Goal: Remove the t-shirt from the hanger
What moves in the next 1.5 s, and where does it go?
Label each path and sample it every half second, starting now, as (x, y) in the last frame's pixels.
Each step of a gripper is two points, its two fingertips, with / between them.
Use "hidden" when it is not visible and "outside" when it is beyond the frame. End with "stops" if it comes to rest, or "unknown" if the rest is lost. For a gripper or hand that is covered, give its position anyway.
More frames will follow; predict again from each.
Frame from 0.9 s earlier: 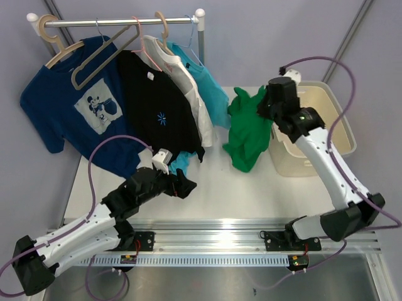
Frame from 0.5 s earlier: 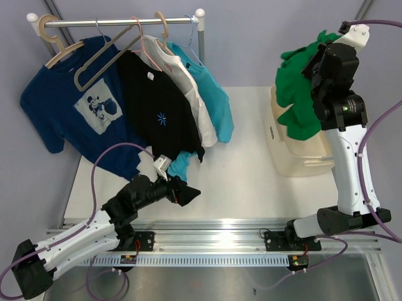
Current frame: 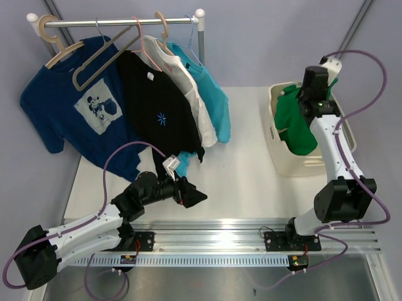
green t-shirt: (299, 119) (296, 135) stops
robot's left gripper: (196, 187)/(207, 196) (196, 187)/(207, 196) (191, 184)/(203, 193) (187, 183)/(200, 191)
robot's right gripper: (310, 93)/(310, 93) (300, 129)/(302, 132) (294, 129)/(309, 143) (291, 97)/(309, 111)

